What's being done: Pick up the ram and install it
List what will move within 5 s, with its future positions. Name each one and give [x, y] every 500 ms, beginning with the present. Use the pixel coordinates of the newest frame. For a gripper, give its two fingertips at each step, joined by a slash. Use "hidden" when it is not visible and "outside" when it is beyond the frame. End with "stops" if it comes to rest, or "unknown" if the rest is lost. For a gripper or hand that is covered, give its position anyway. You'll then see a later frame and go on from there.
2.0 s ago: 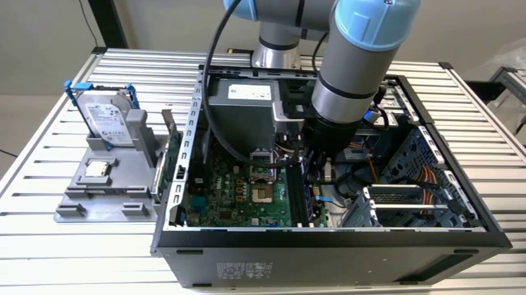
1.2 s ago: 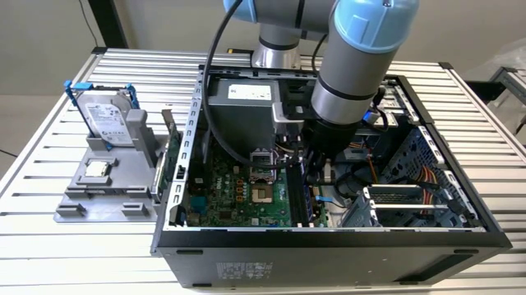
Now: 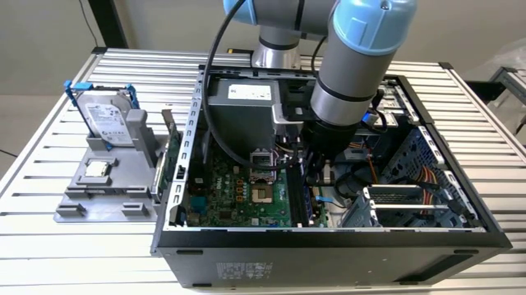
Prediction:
gripper: [306, 184]/[306, 184] [306, 184]/[306, 184] [307, 182]/[307, 182] [308, 180]/[308, 180] [309, 177]/[309, 177] [309, 176]/[309, 176] [309, 175]/[309, 175] [310, 173]/[310, 173] [310, 171]/[310, 171] stops

